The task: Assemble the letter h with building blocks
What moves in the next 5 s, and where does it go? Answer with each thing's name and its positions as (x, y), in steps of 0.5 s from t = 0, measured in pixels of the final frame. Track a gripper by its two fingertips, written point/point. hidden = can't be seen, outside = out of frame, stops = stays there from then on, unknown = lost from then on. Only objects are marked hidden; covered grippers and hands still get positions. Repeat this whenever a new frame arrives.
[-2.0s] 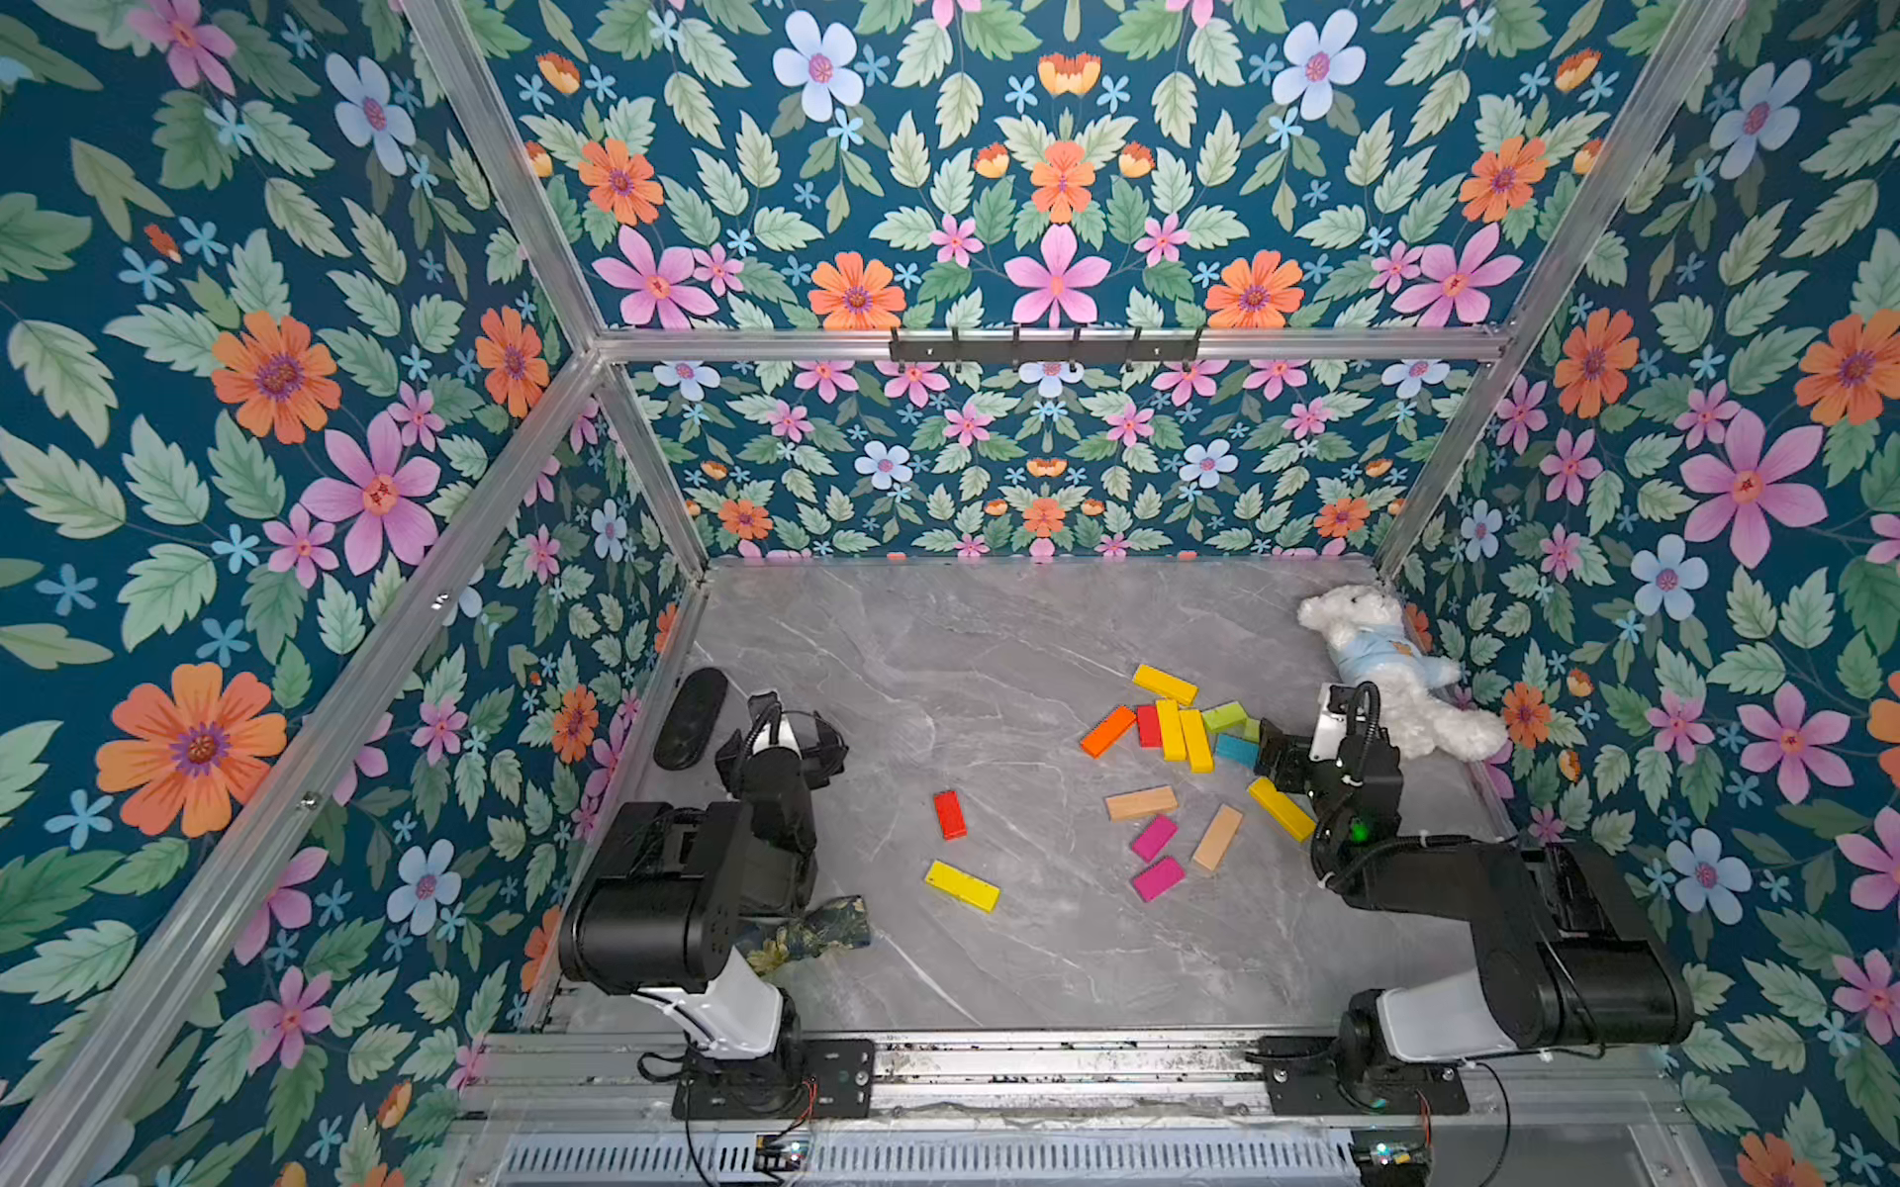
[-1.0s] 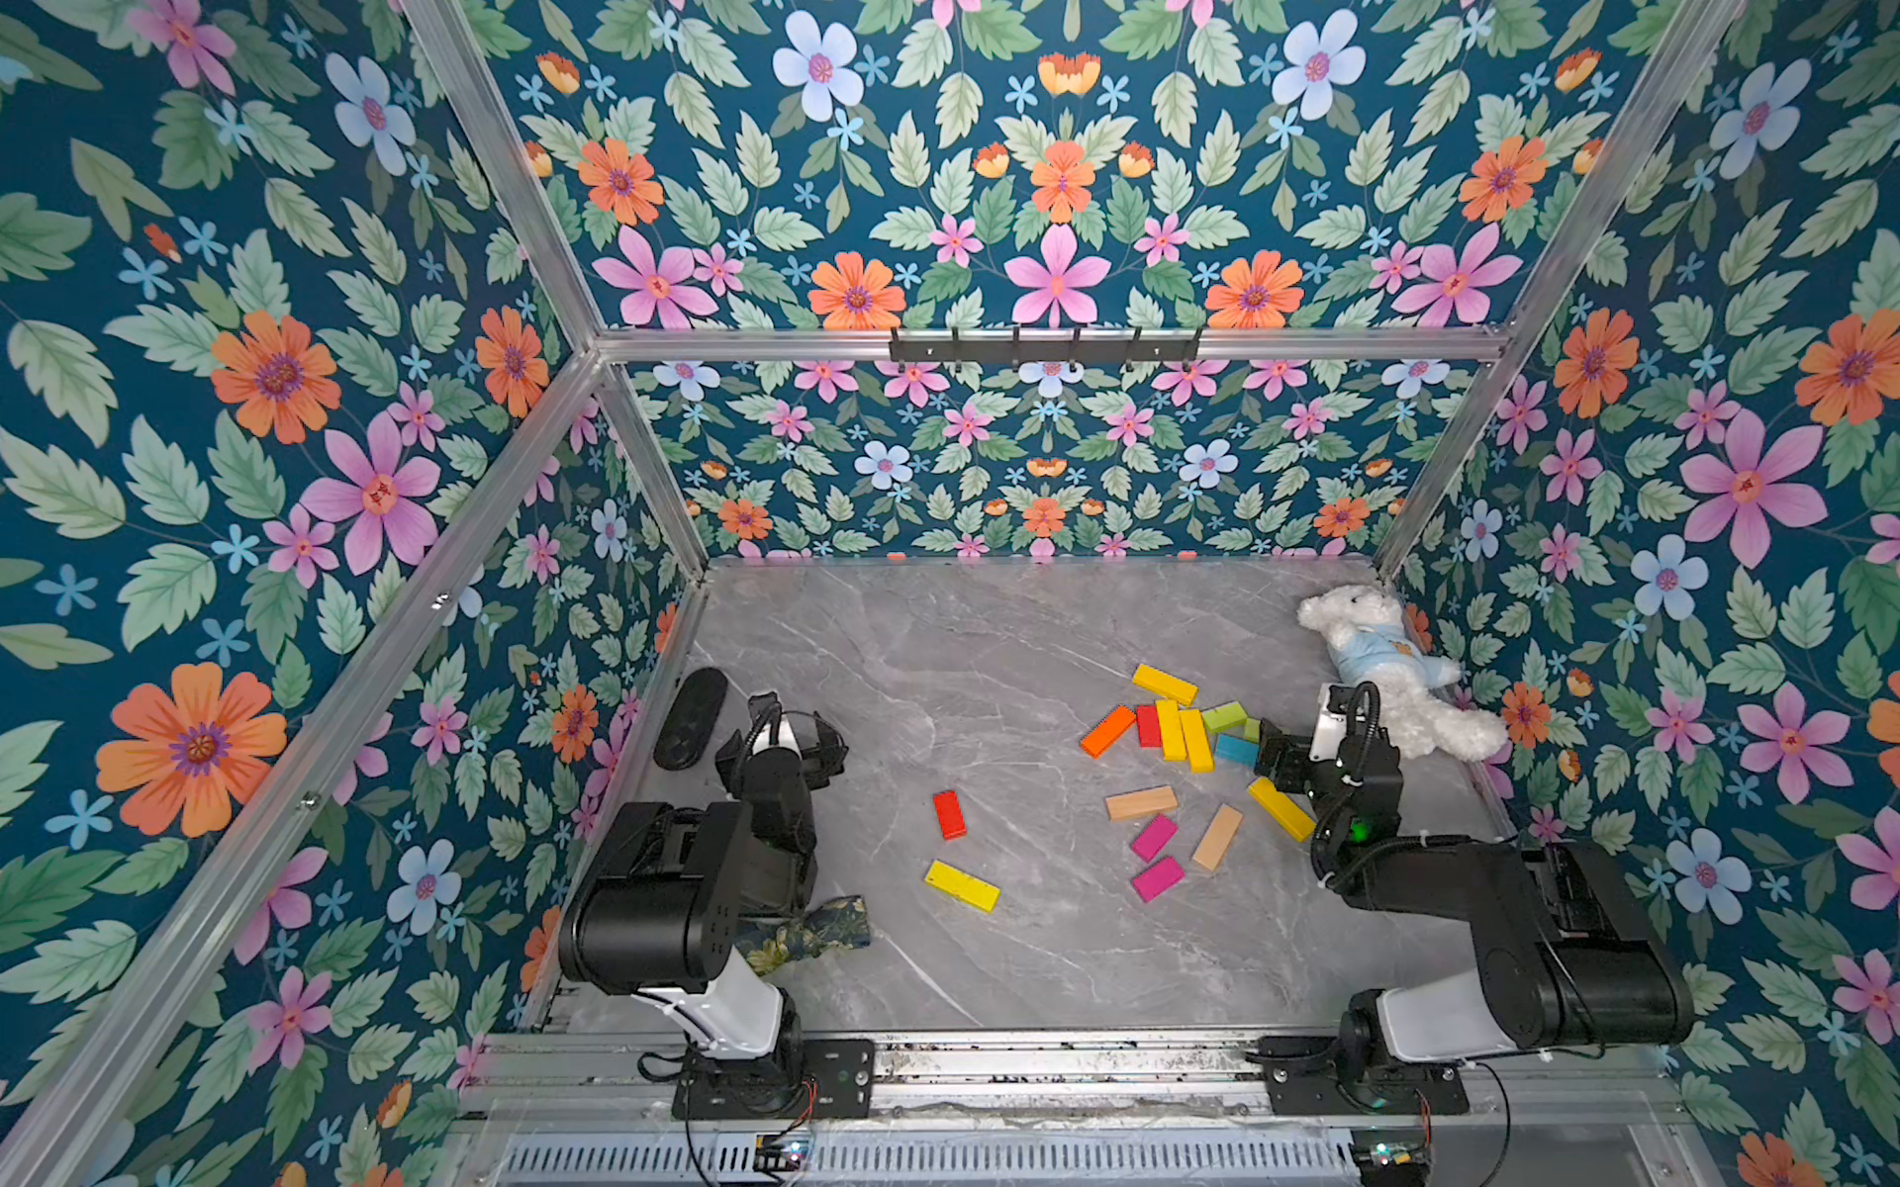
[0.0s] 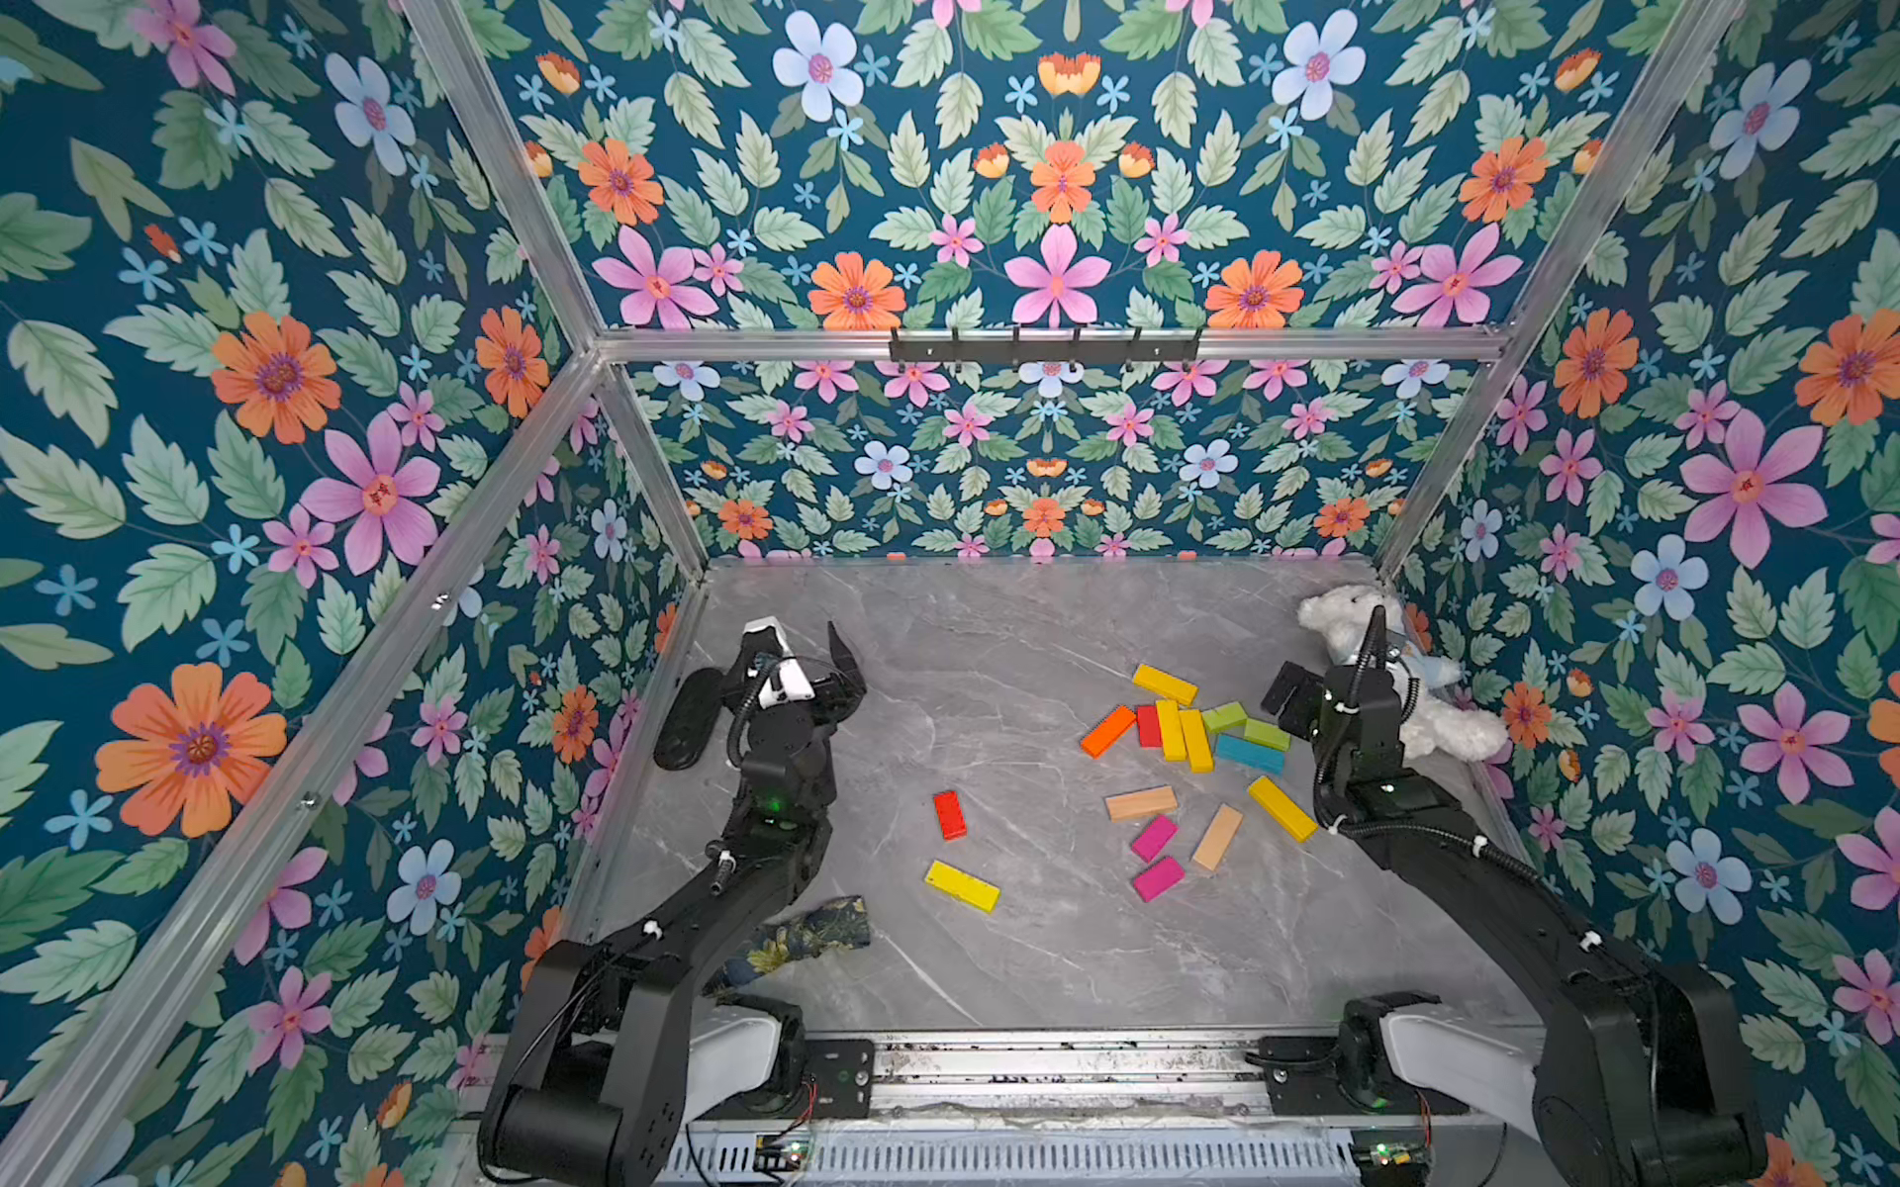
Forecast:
left gripper: (742, 632)/(831, 620) (755, 688)/(831, 673) (890, 815)/(935, 797) (922, 902)/(996, 867) (928, 907)/(1014, 871) (922, 906)/(1012, 875) (918, 882)/(1014, 864) (921, 874)/(1020, 866) (925, 883)/(1014, 875) (929, 891)/(1008, 885) (933, 879)/(995, 877)
right gripper: (1286, 665)/(1374, 614) (1267, 711)/(1351, 677) (1221, 747)/(1269, 736) (1218, 773)/(1258, 767) stops

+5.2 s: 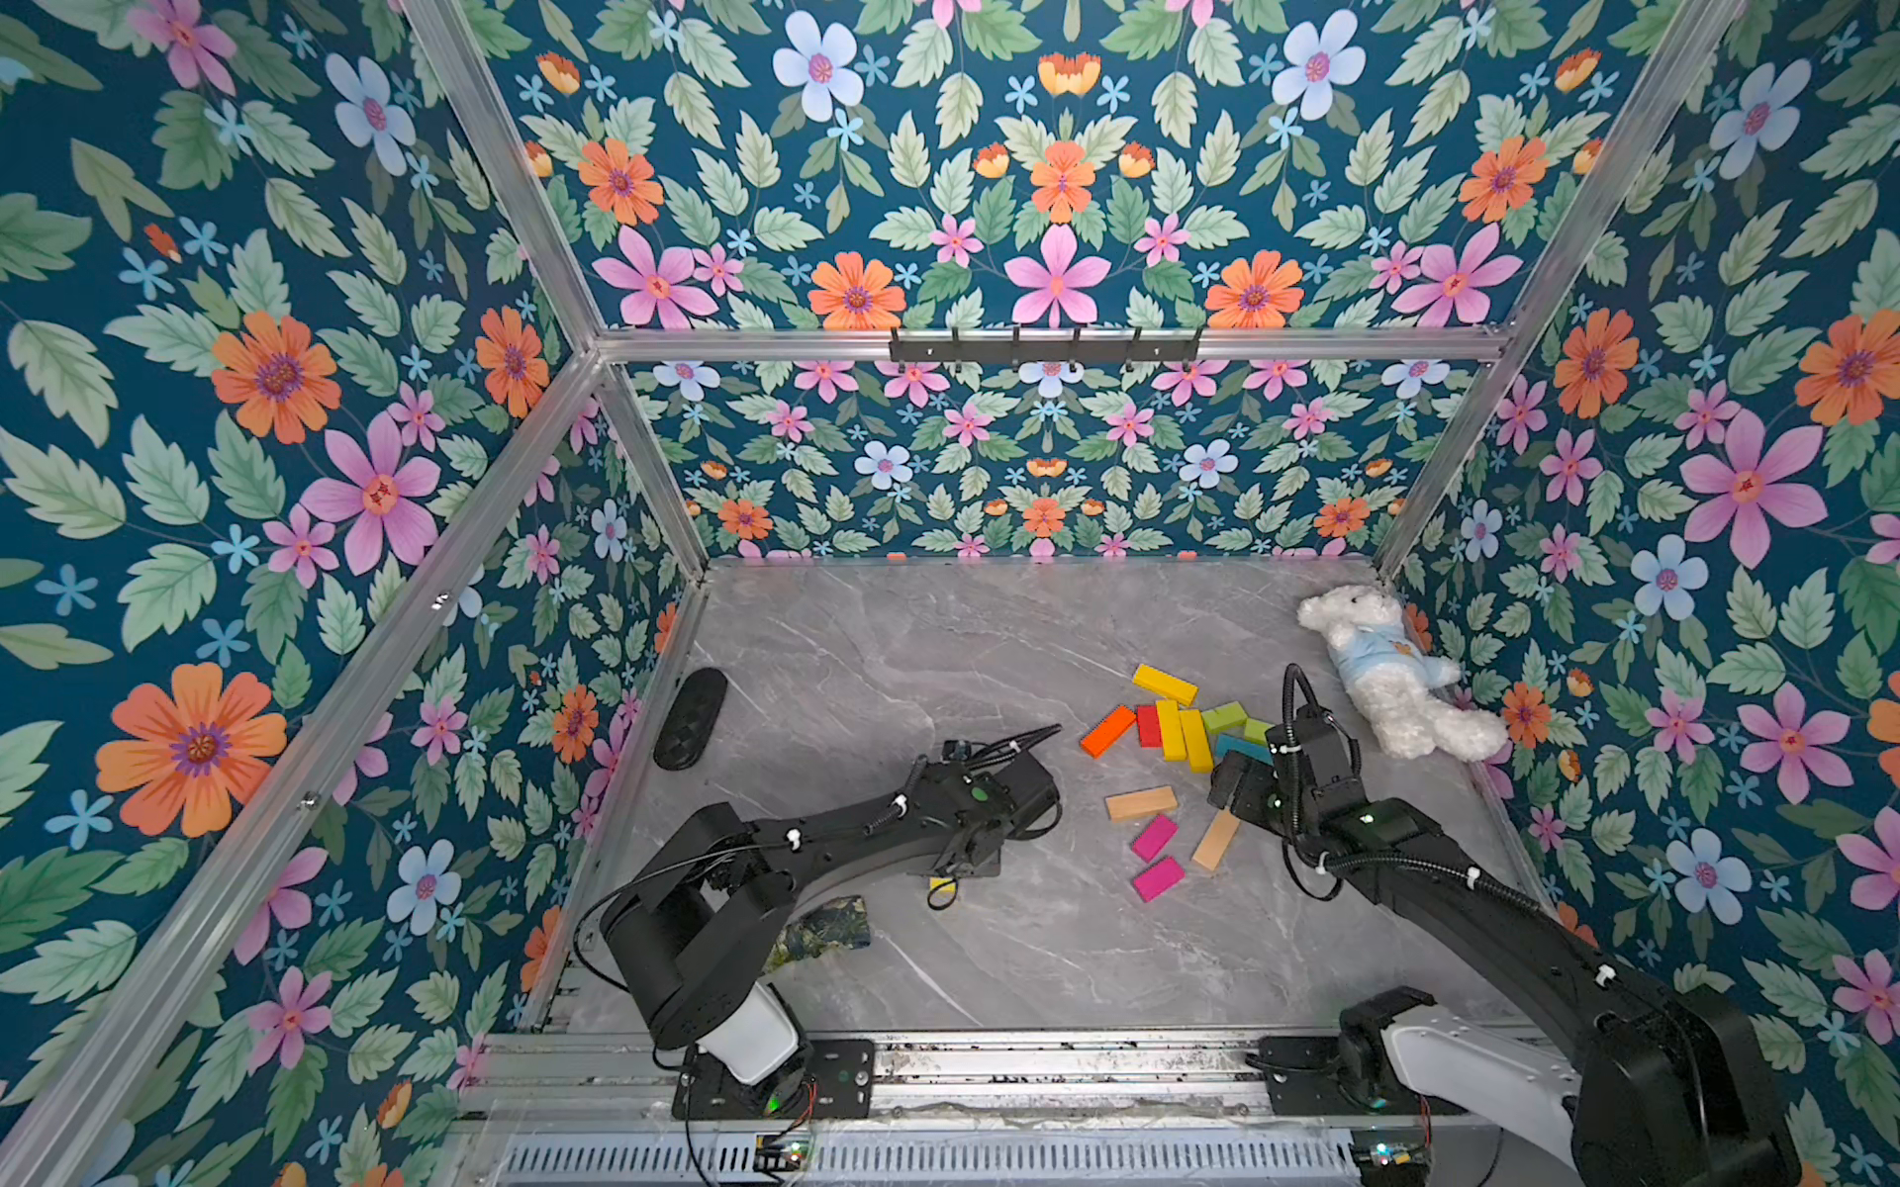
yellow block: (947, 875) (942, 817) (937, 759) (935, 731) stops
left gripper: (935, 872)/(989, 872) (930, 814)/(980, 816) (925, 756)/(971, 759) (922, 727)/(968, 730) (916, 721)/(962, 723) (892, 732)/(933, 731) (863, 748)/(899, 745) stops
right gripper: (1214, 780)/(1253, 775) (1213, 780)/(1253, 775) (1212, 780)/(1253, 775) (1211, 780)/(1253, 775) (1170, 784)/(1201, 797) (1047, 807)/(1064, 848) (945, 831)/(967, 872) (942, 817)/(965, 861) (948, 807)/(967, 849) (936, 808)/(954, 849) (938, 791)/(955, 830)

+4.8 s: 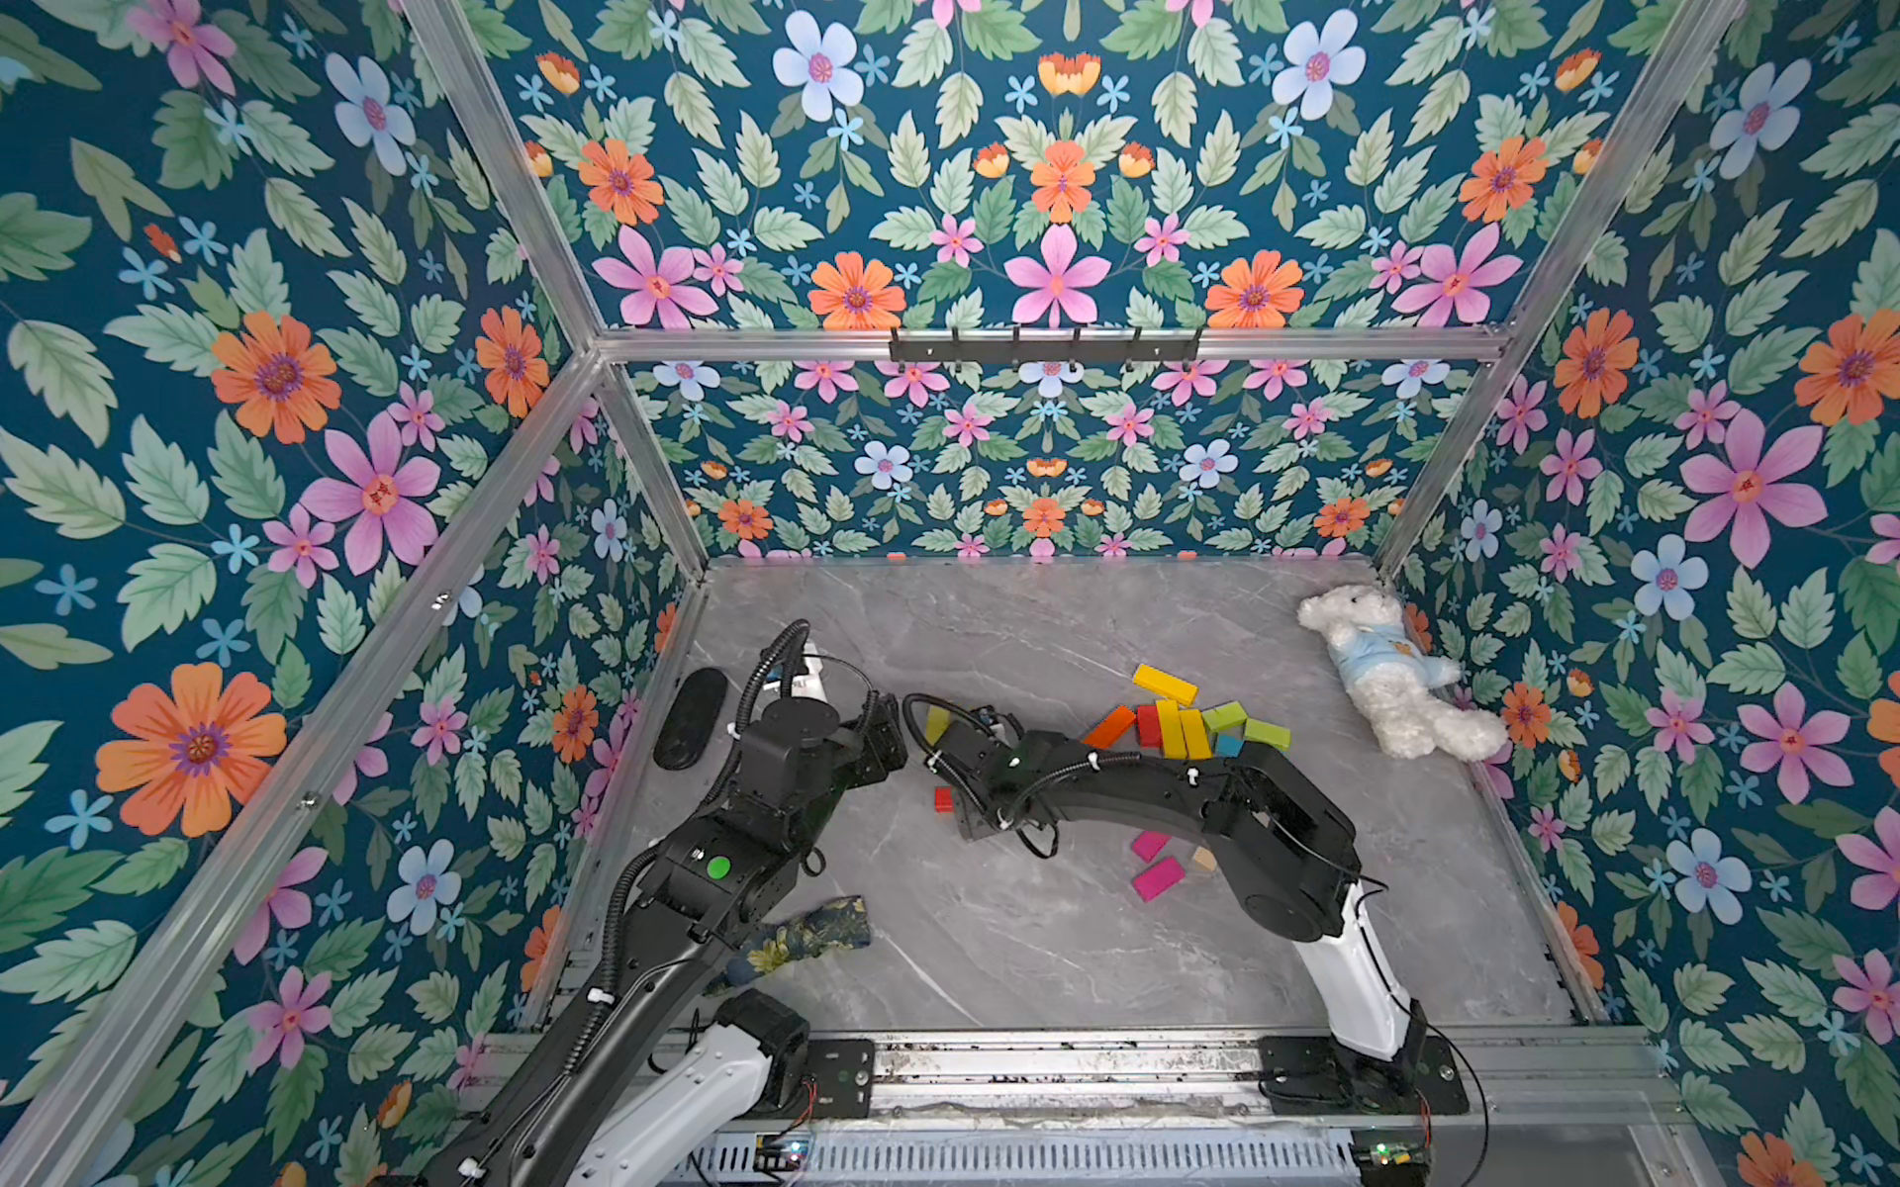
left gripper: (861, 757)/(899, 754) (852, 751)/(894, 754) (850, 719)/(889, 713) (819, 696)/(859, 677) (802, 694)/(836, 668) (801, 698)/(834, 671) (800, 707)/(834, 680) (799, 715)/(834, 688) (799, 715)/(834, 688) (793, 715)/(828, 688) (784, 726)/(821, 699)
right gripper: (950, 795)/(968, 837) (920, 783)/(935, 819) (927, 786)/(952, 823) (927, 789)/(958, 826) (929, 795)/(962, 829) (927, 794)/(959, 828) (922, 784)/(951, 821) (917, 775)/(944, 813) (920, 783)/(947, 819) (923, 775)/(950, 810) (922, 761)/(934, 791)

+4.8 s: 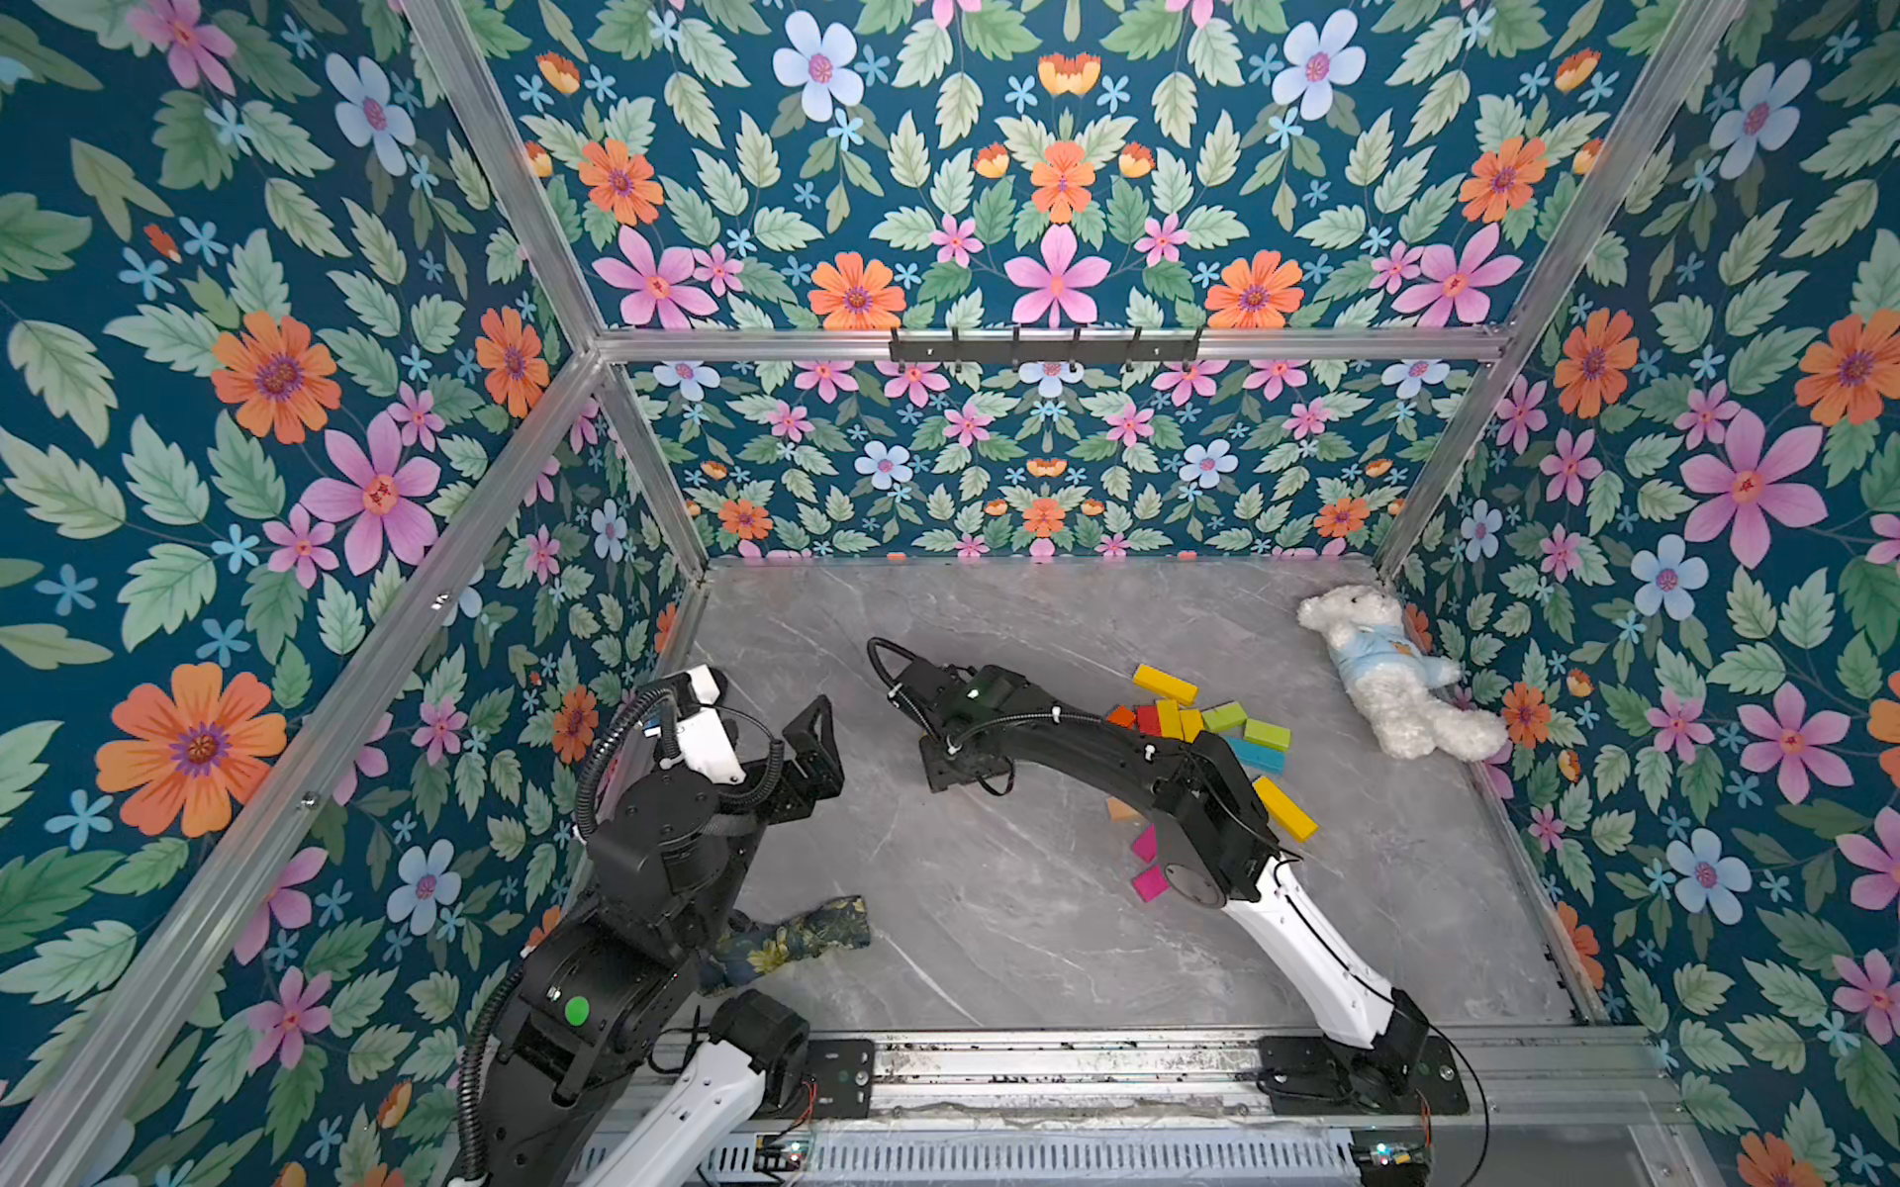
right gripper: (926, 760)/(941, 789) (914, 763)/(923, 792) (908, 763)/(917, 792) (900, 754)/(907, 784) (902, 708)/(908, 740) (898, 703)/(906, 741) (901, 720)/(911, 761) (904, 714)/(914, 756) (958, 723)/(966, 763) (1053, 738)/(1059, 777) (1113, 747)/(1119, 786)

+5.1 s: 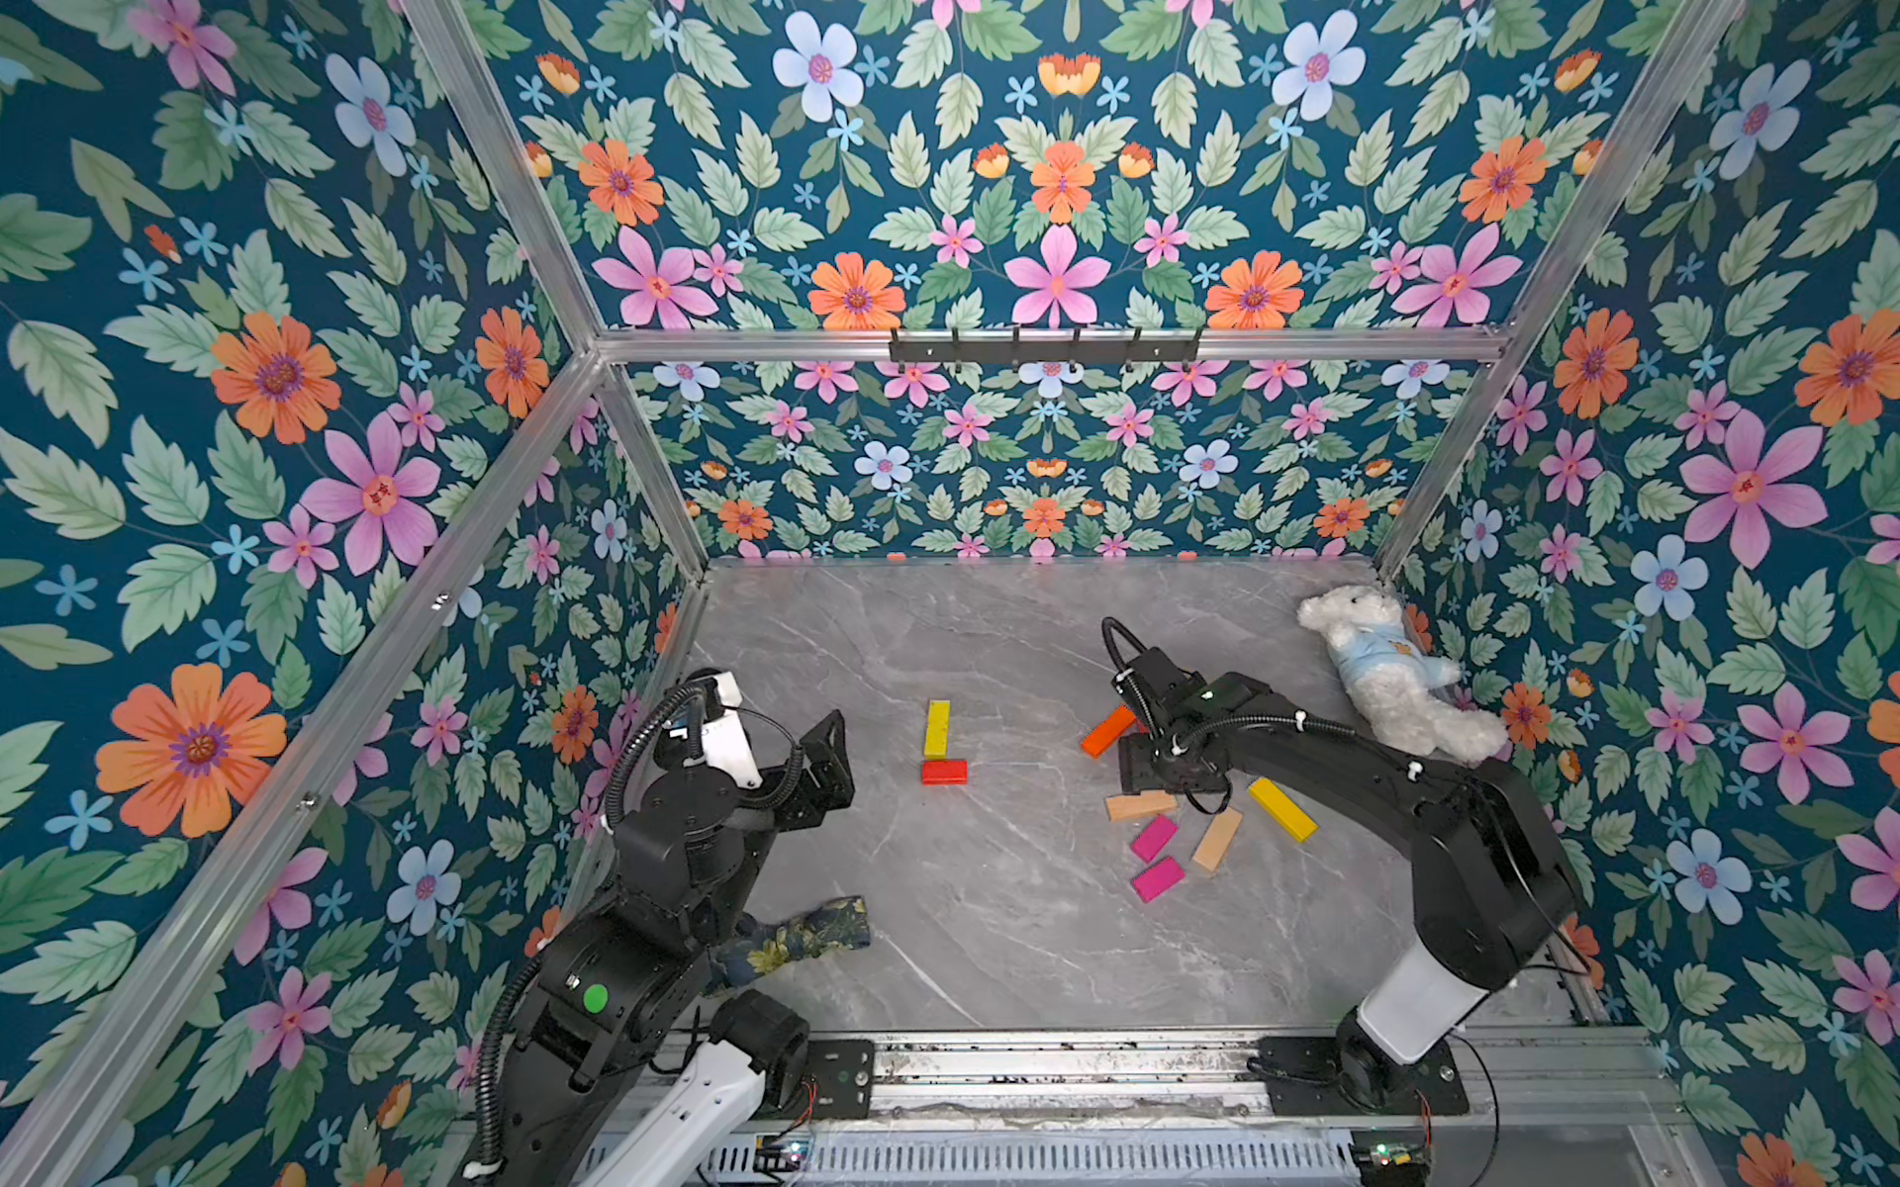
magenta block: (1152, 837) (1152, 837) (1146, 843) (1134, 861) (1134, 861) (1133, 861) (1132, 861) hidden (1006, 789) (1005, 782) (1002, 773)
natural wood block: (1140, 801) (1140, 801) hidden hidden hidden hidden (1101, 804) hidden (1101, 804) stops
right gripper: (1122, 751)/(1128, 789) (1107, 727)/(1104, 766) (1113, 769)/(1107, 813) (1078, 794)/(1087, 844) (1081, 815)/(1100, 862) (1085, 824)/(1105, 869) (1088, 833)/(1111, 876) (1050, 815)/(1070, 861) (997, 780)/(1008, 818) (978, 757)/(981, 788) (973, 745)/(974, 776)

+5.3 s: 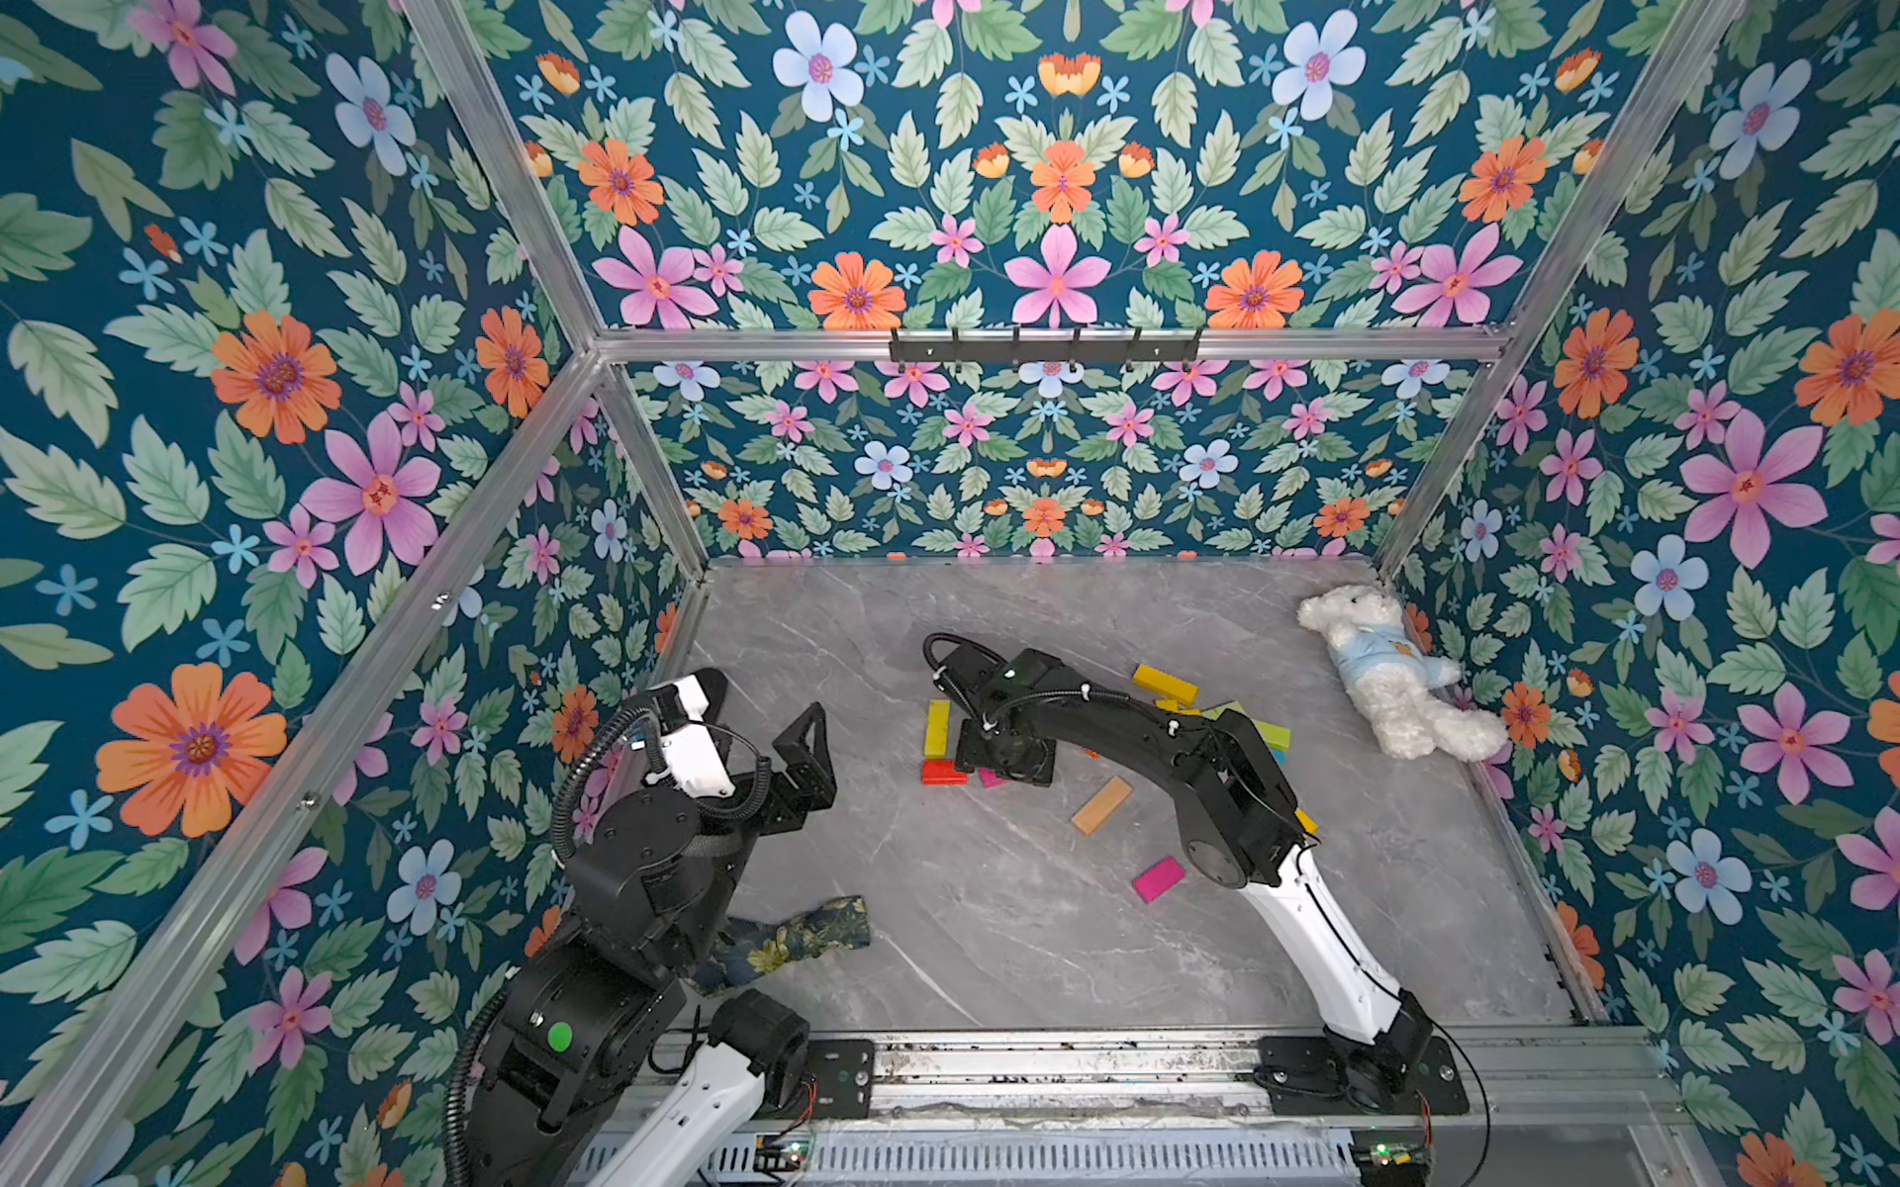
natural wood block: (1101, 804) (1101, 804) (1101, 804) (1101, 804) (1101, 804) (1101, 804) (1098, 806) (1089, 811) (1043, 814) (945, 833) (932, 837)
right gripper: (968, 742)/(971, 775) (984, 744)/(987, 777) (1000, 747)/(1003, 779) (1002, 751)/(1005, 783) (1022, 750)/(1023, 784) (1065, 750)/(1058, 785) (1067, 770)/(1072, 801) (1055, 802)/(1103, 823) (1007, 821)/(1074, 837) (909, 847)/(980, 851) (897, 852)/(968, 852)

